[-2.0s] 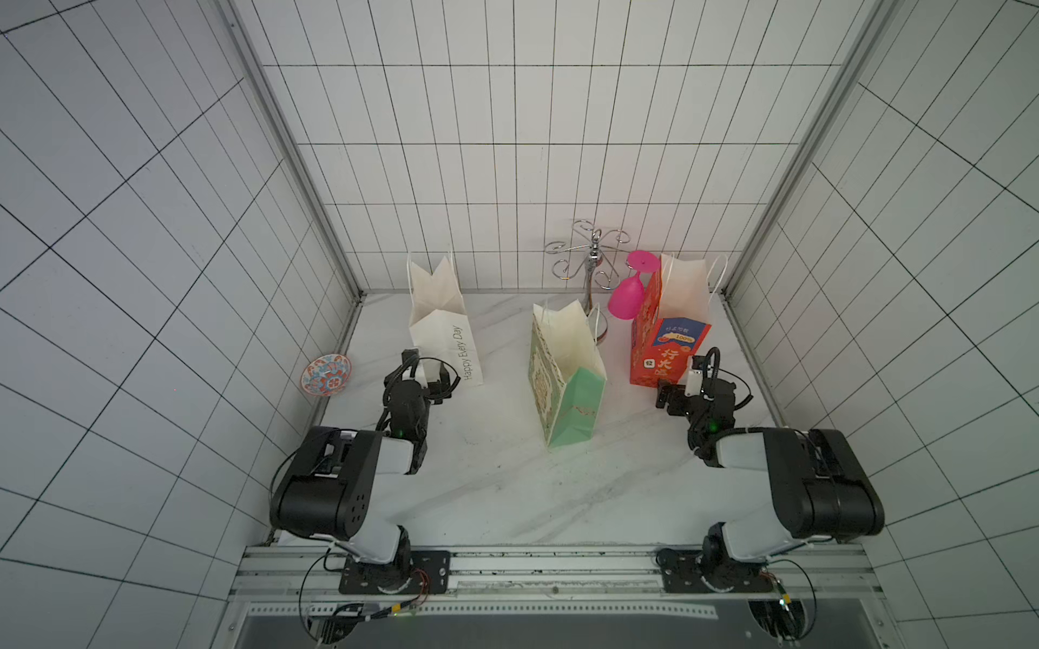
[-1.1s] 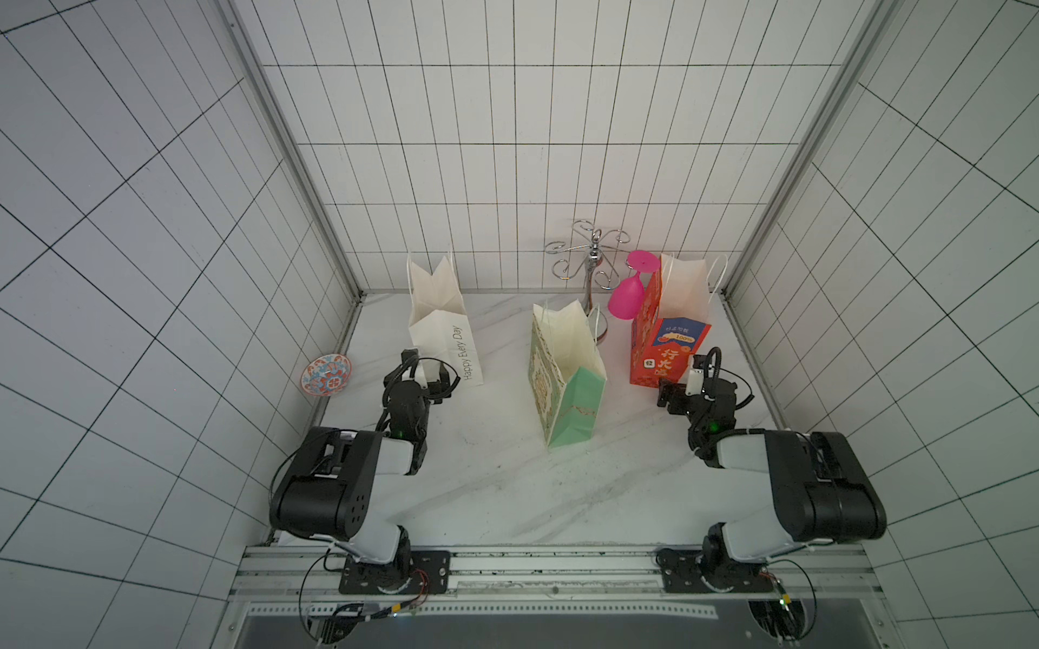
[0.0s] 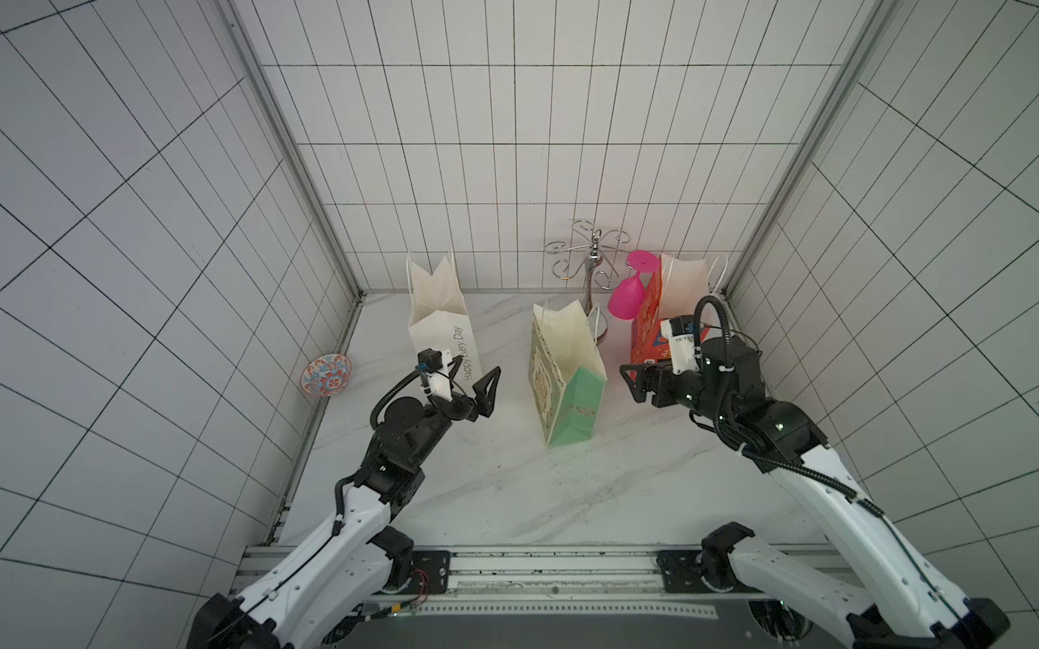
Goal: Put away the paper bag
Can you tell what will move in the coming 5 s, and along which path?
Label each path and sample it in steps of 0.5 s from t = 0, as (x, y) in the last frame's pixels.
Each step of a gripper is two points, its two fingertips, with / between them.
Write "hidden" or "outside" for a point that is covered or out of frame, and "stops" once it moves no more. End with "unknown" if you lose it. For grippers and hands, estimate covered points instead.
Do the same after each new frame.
green printed paper bag: (567, 373) (567, 373) (567, 373) (562, 374) (559, 379) (558, 387) (556, 394) stops
right gripper: (620, 368)/(640, 362) (588, 385)/(610, 372) (584, 378)/(601, 370) (585, 373)/(596, 366) (589, 381)/(600, 367) (593, 397)/(611, 372) (597, 412)/(621, 378) (588, 416)/(614, 381) (569, 412)/(595, 382) stops

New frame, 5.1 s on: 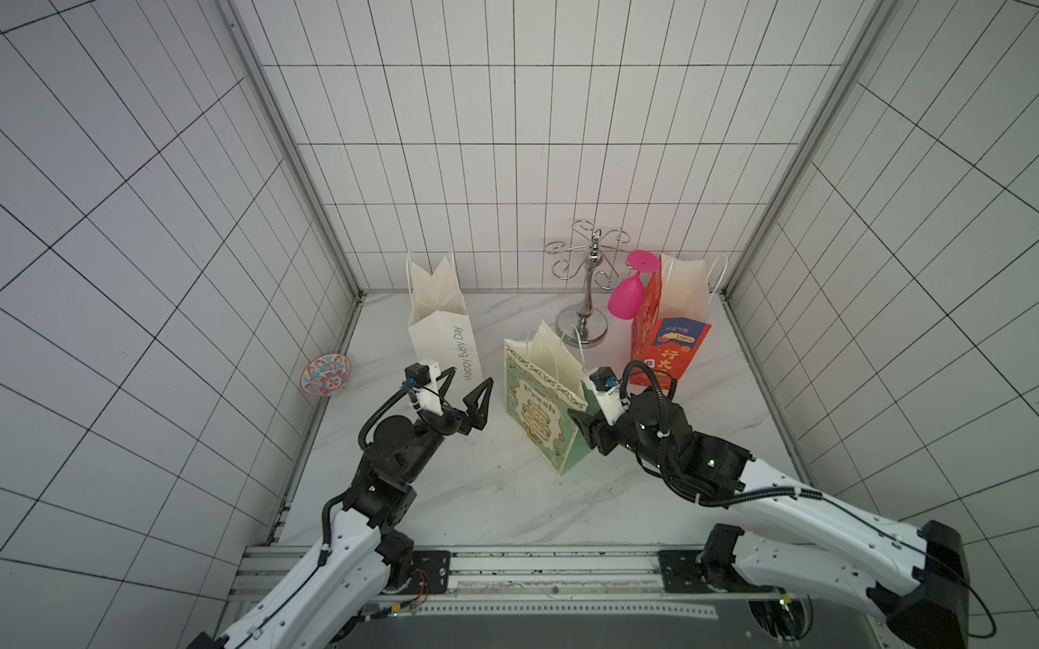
left gripper: (455, 367)/(492, 376) (455, 367)/(492, 376) (446, 362)/(485, 376) (460, 371)/(498, 395) (468, 374)/(504, 399) (467, 372)/(504, 395) (468, 370)/(504, 394) (464, 370)/(502, 393) (451, 370)/(490, 388) stops
right gripper: (567, 409)/(589, 383) (575, 396)/(584, 388) (588, 388)/(593, 385) (593, 402)/(601, 383) (599, 417)/(615, 378) (600, 417)/(620, 386) (597, 416)/(613, 394) (594, 417)/(607, 404) (583, 414)/(588, 407) (592, 409)/(599, 395) (600, 404)/(610, 382)

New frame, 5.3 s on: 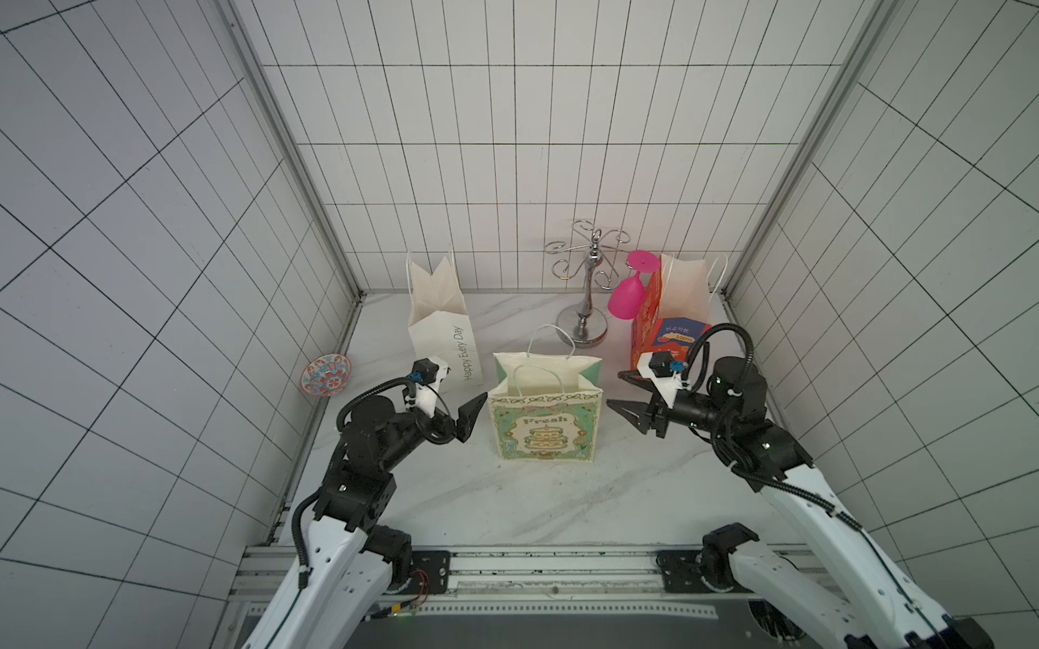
green printed paper bag: (547, 406) (549, 406) (550, 406) (552, 407) (556, 409) (559, 412) (563, 412) (569, 412) stops
left gripper: (448, 370)/(487, 393) (457, 376)/(477, 383) (477, 394)/(486, 397) (486, 397)/(499, 406) (483, 385)/(504, 401) (481, 374)/(510, 395) (498, 379)/(521, 402) (521, 396)/(536, 408) (533, 404)/(545, 415) (523, 396)/(542, 418) (524, 400)/(542, 420)
right gripper: (606, 401)/(617, 375) (617, 398)/(631, 385) (615, 402)/(630, 392) (611, 407)/(627, 394) (613, 409)/(630, 393) (615, 412)/(633, 393) (608, 424)/(622, 400) (593, 441)/(604, 417) (571, 433)/(580, 416) stops

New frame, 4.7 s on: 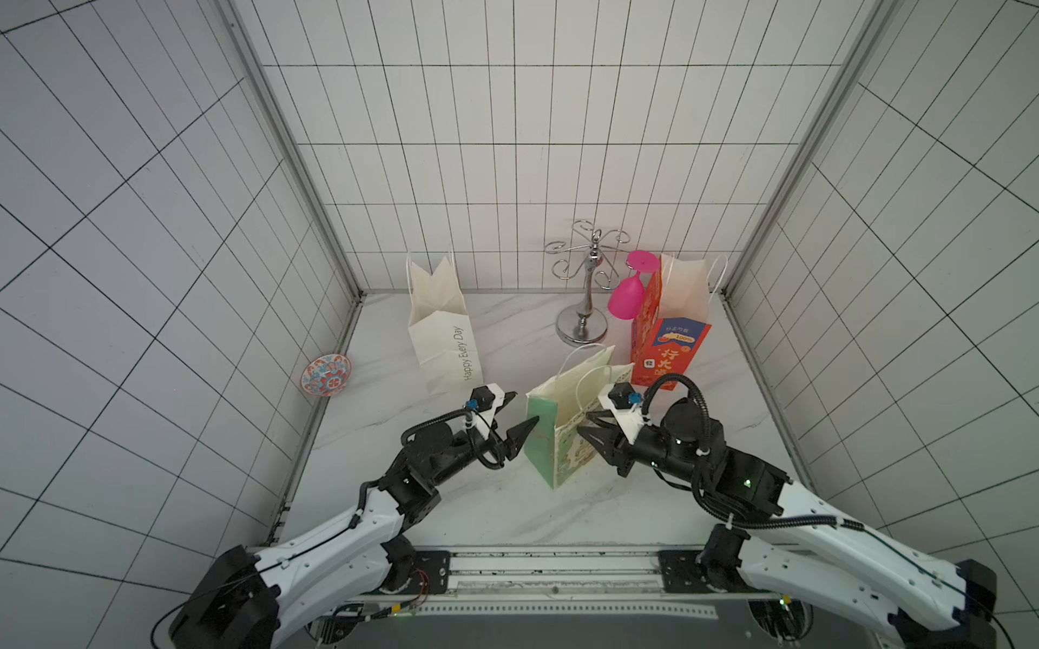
green printed paper bag: (576, 415) (576, 415) (575, 416) (570, 411) (565, 408) (563, 407) (565, 408) (558, 397) (542, 377) (558, 411) (562, 428)
left gripper: (516, 391)/(539, 417) (529, 406)/(544, 423) (536, 412)/(549, 439) (543, 414)/(558, 446) (541, 405)/(560, 437) (533, 397)/(557, 422) (537, 394)/(553, 406) (534, 379)/(540, 383) (514, 355)/(519, 358) (526, 385)/(527, 388) (530, 401)/(532, 404)
right gripper: (575, 428)/(586, 414) (563, 430)/(573, 416) (554, 424)/(563, 413) (551, 419)/(560, 409) (549, 418)/(558, 407) (550, 418)/(558, 407) (549, 420)/(559, 408) (565, 417)/(582, 400) (610, 403)/(634, 378) (611, 411)/(626, 378) (609, 406)/(613, 397)

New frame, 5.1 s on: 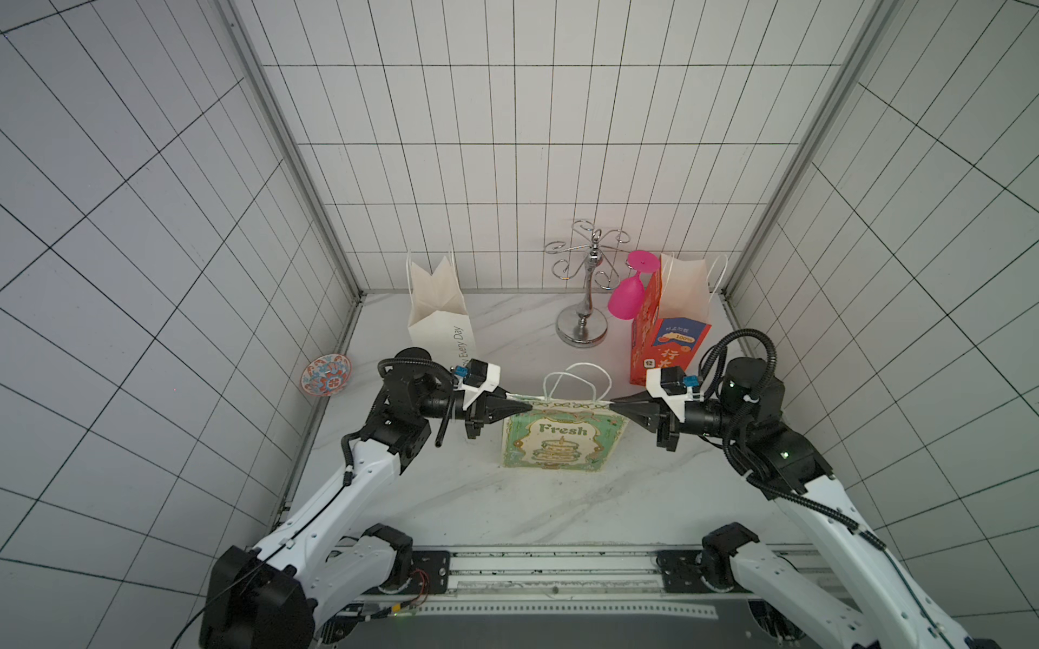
green printed paper bag: (563, 432) (570, 437) (574, 442) (571, 441) (570, 435) (570, 434) (571, 432) (571, 433) (570, 441) (573, 448) (576, 450)
right gripper: (609, 406)/(610, 401) (612, 430)/(616, 403) (611, 443)/(618, 408) (606, 436)/(613, 419) (605, 443)/(615, 419) (606, 439)/(615, 421) (603, 441)/(616, 417) (606, 444)/(621, 408) (606, 435)/(617, 410) (606, 425)/(612, 417) (608, 426)/(613, 420)

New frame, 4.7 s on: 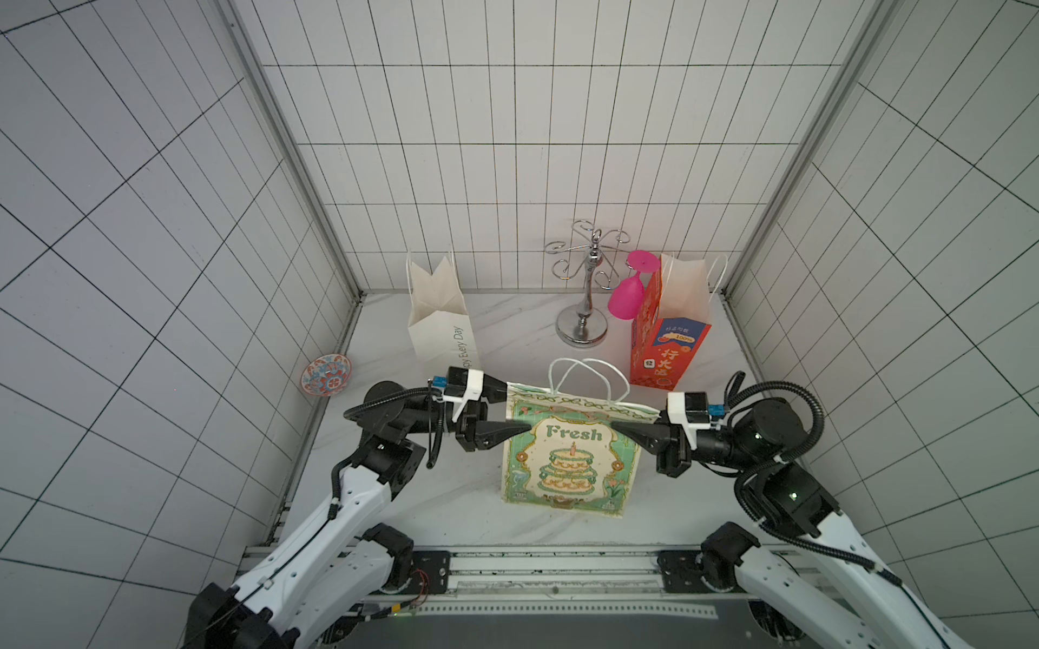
green printed paper bag: (575, 448) (576, 451) (576, 453) (576, 456) (581, 453) (581, 454) (581, 456) (579, 436) (560, 412) (547, 417) (549, 419)
left gripper: (528, 389)/(532, 425) (532, 389)/(532, 422) (531, 398)/(534, 422) (529, 407)/(536, 422) (529, 407)/(532, 443) (529, 412)/(532, 448) (530, 415)/(534, 453) (512, 390)/(527, 428) (489, 357)/(519, 386) (481, 362)/(514, 378) (471, 368)/(505, 376)
right gripper: (609, 423)/(614, 417) (607, 428)/(612, 422) (609, 428)/(614, 421) (610, 427)/(615, 420) (617, 425)/(622, 419) (617, 427)/(622, 420) (615, 430)/(620, 423) (612, 414)/(616, 408) (587, 397)/(592, 393) (569, 409)/(574, 405) (570, 419)/(576, 414)

